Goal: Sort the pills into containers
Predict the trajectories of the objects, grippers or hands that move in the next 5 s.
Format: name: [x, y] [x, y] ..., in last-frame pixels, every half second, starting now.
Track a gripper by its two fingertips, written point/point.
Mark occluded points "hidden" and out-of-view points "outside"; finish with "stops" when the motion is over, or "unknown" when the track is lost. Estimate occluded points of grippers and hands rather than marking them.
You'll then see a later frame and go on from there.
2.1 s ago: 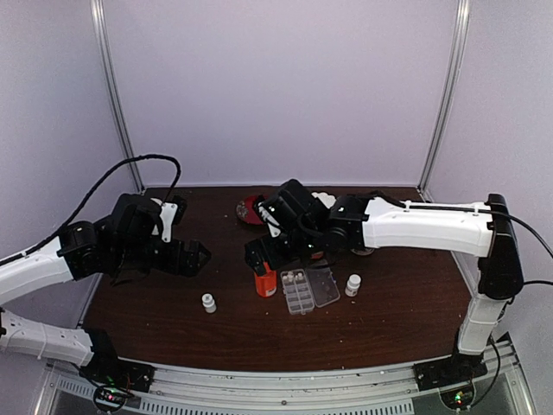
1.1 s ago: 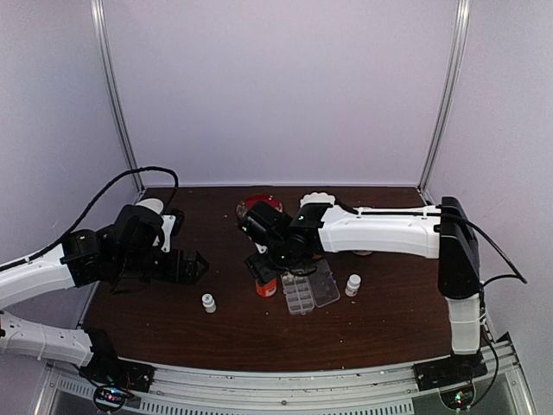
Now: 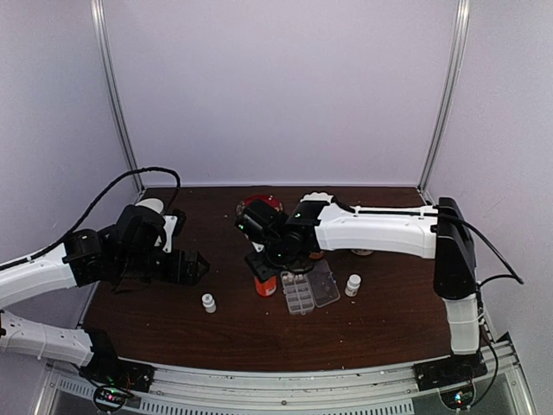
orange pill bottle: [265, 281] [267, 261] [269, 241] [256, 234] [255, 232] [258, 238] [262, 258] [262, 261] [261, 254] stops
orange bottle cap: hidden hidden [293, 225] [283, 220] [282, 219] [284, 225] [289, 248] [290, 253] [289, 246] stops
robot's left gripper: [179, 262]/[208, 267] [211, 242]/[236, 256] [238, 224]/[252, 265] [242, 225]/[254, 264] [245, 228]/[253, 256] [251, 233]/[256, 257] [259, 256]/[256, 281] [260, 256]/[260, 279] [254, 250]/[257, 273] stops
robot's right gripper: [258, 269]/[274, 258] [275, 239]/[293, 228] [282, 228]/[296, 220] [274, 221]/[285, 216] [274, 222]/[284, 217] [277, 227]/[285, 217] [290, 271]/[281, 237] [298, 298]/[279, 240] [308, 254]/[314, 211] [291, 257]/[304, 248] [285, 254]/[295, 249]

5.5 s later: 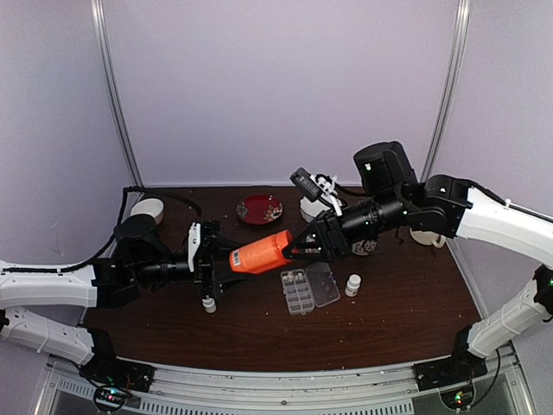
orange pill bottle: [258, 254] [265, 260] [270, 262] [271, 257] [270, 254] [270, 253] [269, 253] [269, 254] [270, 255] [273, 258] [288, 282]
orange bottle cap: [286, 246] [294, 252] [299, 256] [300, 250] [299, 247] [299, 246] [298, 246] [303, 245] [310, 241] [336, 220] [359, 235]
robot's left gripper: [252, 251]/[255, 275] [256, 251]/[258, 276] [263, 257]/[263, 281] [262, 253]/[263, 276] [261, 249]/[262, 273] [261, 249]/[262, 273] [261, 250]/[262, 274] [260, 249]/[262, 273] [260, 250]/[261, 274] [262, 252]/[264, 276] [276, 285]/[280, 303]
robot's right gripper: [285, 254]/[291, 245] [297, 265]/[293, 237] [308, 269]/[302, 243] [315, 277]/[307, 227] [335, 235]/[342, 182] [309, 246]/[319, 236] [294, 253]/[306, 249] [294, 251]/[301, 247] [313, 259]/[310, 232] [334, 238]/[338, 209] [356, 243]/[365, 227]

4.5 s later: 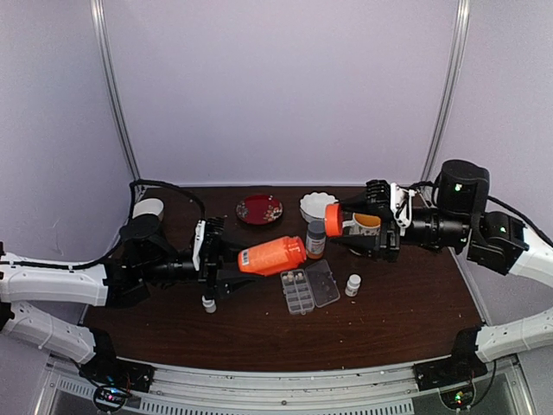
orange pill bottle: [271, 256] [287, 282] [292, 287] [289, 295] [291, 297] stops
orange bottle cap: [334, 220] [360, 233] [343, 256] [322, 276] [308, 282] [305, 282] [305, 287] [308, 284] [309, 281] [308, 287] [313, 274]
robot's left gripper: [261, 251]/[263, 275] [275, 283]/[279, 302] [278, 285]/[286, 301] [274, 296]/[281, 310] stops
robot's right gripper: [331, 237]/[335, 207] [357, 243]/[366, 226] [335, 266]/[347, 258] [315, 284]/[328, 279] [303, 288]/[316, 284] [297, 295]/[311, 290] [298, 284]/[312, 278] [307, 284]/[322, 278] [306, 293]/[320, 287] [304, 292]/[319, 286] [312, 276]/[326, 270]

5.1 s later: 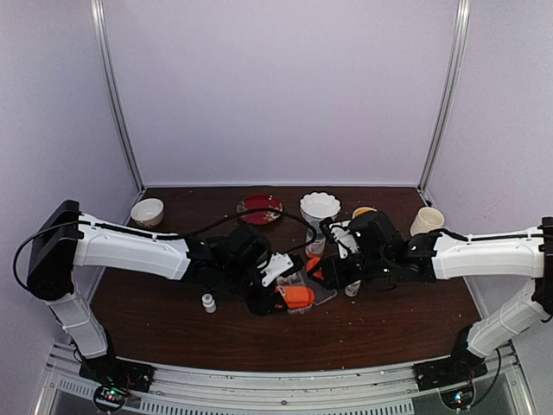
orange pill bottle: [294, 297] [290, 298] [293, 298] [289, 301] [282, 303] [278, 301] [273, 305] stops
orange bottle cap: [315, 269] [316, 290] [320, 273] [318, 277] [316, 277] [315, 277] [314, 280] [302, 277] [297, 277] stops
robot's left gripper: [277, 293]/[285, 308] [275, 294]/[283, 309] [277, 295]/[286, 310] [274, 298]/[282, 313] [267, 301]/[275, 316] [263, 299]/[272, 314] [258, 302]/[267, 317] stops
robot's right gripper: [309, 276]/[324, 270] [312, 296]/[326, 290] [315, 279]/[329, 273] [314, 283]/[328, 277] [312, 284]/[326, 278] [310, 283]/[325, 277] [309, 287]/[324, 280] [297, 284]/[312, 278] [285, 305]/[299, 299] [290, 285]/[304, 279] [287, 289]/[302, 283]

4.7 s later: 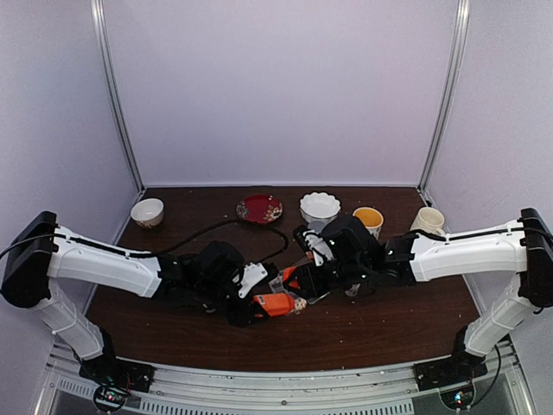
orange pill bottle: [273, 304] [271, 307] [271, 296] [274, 281] [278, 268] [288, 267] [293, 272] [292, 274] [287, 265] [284, 254] [284, 253]
orange bottle cap: [291, 278] [298, 276] [311, 257] [322, 254] [332, 255] [325, 258] [326, 266] [325, 270] [319, 263] [316, 252] [316, 249]
robot's left gripper: [257, 302]/[267, 317] [257, 304]/[266, 319] [258, 291]/[267, 307] [259, 271]/[262, 291] [271, 265]/[266, 288] [280, 267]/[276, 288] [288, 278]/[284, 296] [284, 276]/[281, 293] [278, 259]/[277, 285] [276, 239]/[277, 268] [273, 242]/[275, 270]
robot's right gripper: [286, 284]/[300, 278] [291, 287]/[305, 281] [305, 264]/[317, 255] [335, 259]/[337, 238] [333, 273]/[329, 245] [323, 276]/[320, 247] [332, 294]/[327, 262] [326, 291]/[324, 262] [316, 278]/[322, 267] [317, 256]/[326, 260] [349, 287]/[350, 230]

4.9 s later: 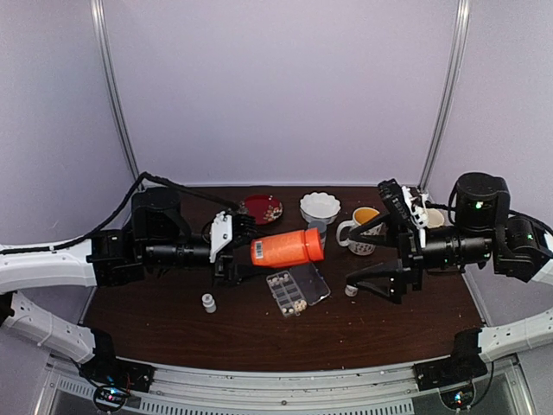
orange pill bottle: [283, 249] [289, 266] [292, 271] [290, 271] [292, 270] [291, 267] [287, 259] [288, 250] [291, 261] [291, 272] [291, 276]
orange bottle cap: [314, 245] [321, 263] [325, 268] [322, 270] [324, 269] [322, 267] [317, 261] [318, 254] [321, 261] [321, 268] [321, 271]
robot's left gripper: [272, 240]/[275, 268] [281, 257]/[280, 284] [284, 261]/[282, 288] [284, 264]/[281, 290] [287, 258]/[284, 285] [283, 260]/[282, 287] [276, 240]/[275, 269] [280, 230]/[278, 256] [283, 252]/[282, 281] [283, 265]/[284, 293] [283, 270]/[283, 297]
robot's right gripper: [347, 280]/[350, 236] [343, 288]/[342, 230] [327, 292]/[323, 251] [322, 288]/[320, 256] [322, 278]/[327, 264] [318, 268]/[322, 282] [312, 250]/[313, 272] [313, 244]/[314, 268] [346, 249]/[352, 229] [346, 285]/[345, 230] [328, 302]/[323, 252]

